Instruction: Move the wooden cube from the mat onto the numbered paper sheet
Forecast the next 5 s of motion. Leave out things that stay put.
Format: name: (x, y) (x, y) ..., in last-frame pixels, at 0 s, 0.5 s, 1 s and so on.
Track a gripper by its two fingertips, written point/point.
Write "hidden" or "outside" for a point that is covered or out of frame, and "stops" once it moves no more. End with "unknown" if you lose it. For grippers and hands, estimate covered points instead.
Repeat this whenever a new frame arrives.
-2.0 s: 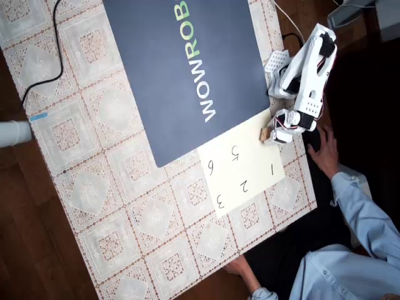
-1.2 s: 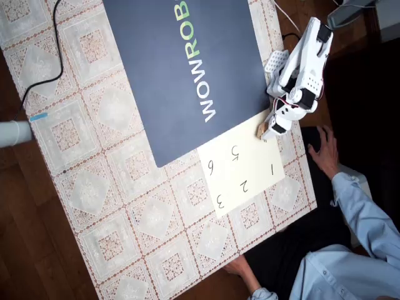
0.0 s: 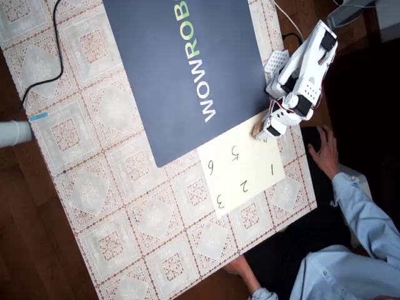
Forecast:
wooden cube with dots: (258, 131) (262, 135) (260, 137) (260, 134) (252, 115) (240, 88) (231, 73) (227, 71) stops
gripper: (258, 128)/(256, 134) (264, 133)/(261, 141) (265, 133)/(260, 149) (262, 132)/(260, 139) (258, 125)/(256, 131) (246, 88)/(245, 91) (231, 70)/(227, 71) (230, 69)/(218, 68) (236, 69)/(231, 70) (238, 76)/(237, 76) (240, 77)/(227, 75)

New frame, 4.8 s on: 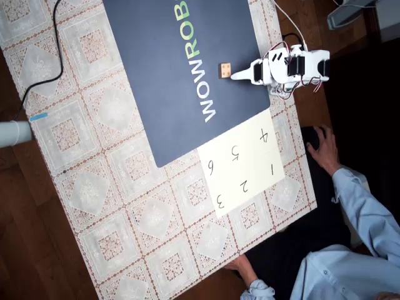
wooden cube with dots: (225, 71) (225, 71) (225, 71) (226, 72) (231, 85) (249, 132) (263, 143) (265, 135) stops
gripper: (238, 77)/(234, 77) (240, 75)/(220, 70) (231, 66)/(219, 63) (227, 66)/(214, 63) (228, 71)/(223, 70) (248, 133)/(245, 137) (263, 140)/(261, 146) (264, 132)/(261, 138) (263, 132)/(256, 148) (256, 120)/(253, 129) (243, 87)/(243, 87)

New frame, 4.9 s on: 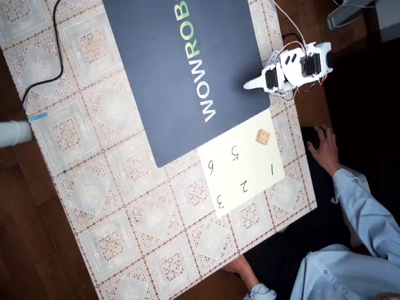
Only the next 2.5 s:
gripper: (244, 86)/(244, 87) (237, 85)/(237, 85) (236, 83)/(236, 83) (236, 83)/(236, 83) stops

